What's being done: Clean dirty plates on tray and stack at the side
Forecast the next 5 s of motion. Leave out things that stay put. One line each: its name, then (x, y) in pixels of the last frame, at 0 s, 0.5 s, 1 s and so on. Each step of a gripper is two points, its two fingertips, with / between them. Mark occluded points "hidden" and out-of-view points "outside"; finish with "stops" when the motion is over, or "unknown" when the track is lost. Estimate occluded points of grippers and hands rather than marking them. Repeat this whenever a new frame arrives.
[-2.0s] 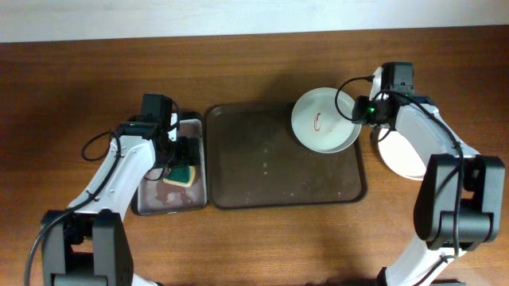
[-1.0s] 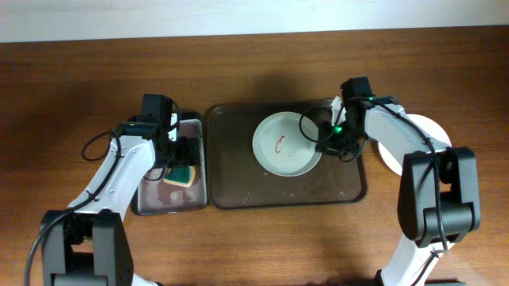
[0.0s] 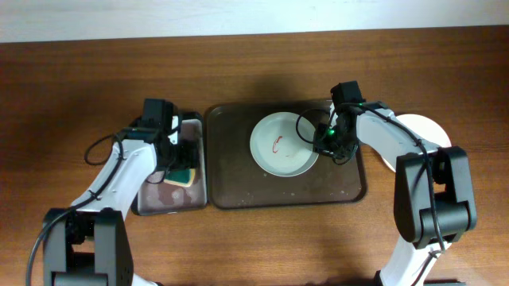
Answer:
white plate with red stain: (284, 144) (284, 144) (284, 144) (284, 144) (286, 144) (286, 144) (286, 144) (269, 154) (266, 156) (266, 156) (270, 157)
green and yellow sponge: (181, 167) (184, 163) (184, 162) (181, 156) (161, 121) hidden hidden (193, 145) (255, 145) (262, 160) (268, 159)
robot's left gripper: (164, 165)/(196, 160) (175, 168)/(189, 166) (180, 164)/(186, 163) (179, 157)/(179, 157) (167, 138)/(167, 138) (165, 137)/(165, 137) (170, 143)/(170, 143) (192, 145)/(192, 145) (255, 146)/(255, 146) (261, 160)/(261, 160) (250, 147)/(250, 147)
robot's right gripper: (315, 151)/(323, 153) (315, 151)/(323, 154) (315, 152)/(323, 154) (315, 149)/(323, 152) (318, 147)/(320, 148) (318, 147)/(320, 148) (318, 148)/(320, 148) (301, 159)/(302, 159) (294, 161)/(302, 161) (297, 165)/(305, 166) (302, 167)/(310, 169)

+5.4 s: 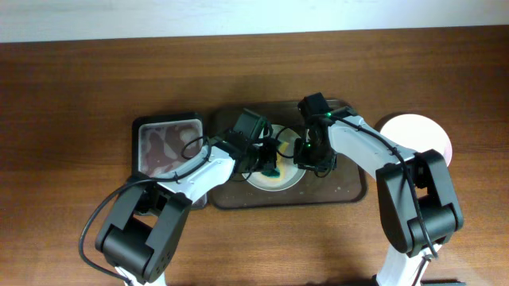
white plate with red stain: (274, 157) (271, 158) (269, 158) (299, 137) (315, 119) (315, 114) (315, 114) (315, 113) (316, 113) (322, 116) (372, 133)
green and yellow sponge: (273, 159) (233, 156) (194, 153) (187, 161) (187, 162) (188, 158) (186, 157) (184, 161) (183, 166) stops
robot's left gripper: (272, 161)/(272, 161) (237, 150)/(237, 150) (187, 150)/(187, 150) (189, 164)/(189, 164) (171, 161)/(192, 156) (176, 153)/(192, 149) (171, 155)/(193, 151) (174, 171)/(193, 167) (171, 174)/(194, 170) (156, 155)/(194, 147) (156, 155)/(194, 147)
robot's right gripper: (302, 167)/(310, 168) (301, 165)/(308, 166) (299, 161)/(299, 161) (344, 131)/(344, 131) (344, 117)/(344, 117) (346, 116)/(346, 116) (346, 116)/(346, 116) (346, 116)/(346, 116) (346, 116)/(346, 116) (353, 121)/(354, 121) (450, 154)/(450, 155)

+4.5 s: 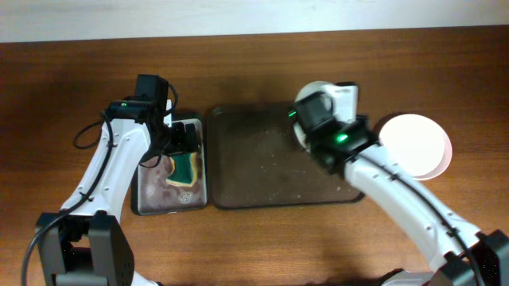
white plate with red stain: (322, 117) (375, 134) (414, 146) stops
robot's left gripper: (156, 155)/(194, 147) (156, 155)/(194, 147) (155, 160)/(193, 151) (142, 181)/(184, 170) (131, 195)/(174, 185) (131, 195)/(174, 185) (131, 195)/(174, 186) (131, 195)/(174, 186) (131, 195)/(174, 186) (135, 174)/(175, 171) (140, 181)/(182, 182)
robot's right gripper: (359, 122)/(359, 122) (452, 156)/(453, 157) (344, 148)/(376, 157) (351, 168)/(392, 167) (381, 191)/(432, 187) (386, 182)/(439, 178) (370, 164)/(418, 159) (354, 175)/(396, 170) stops

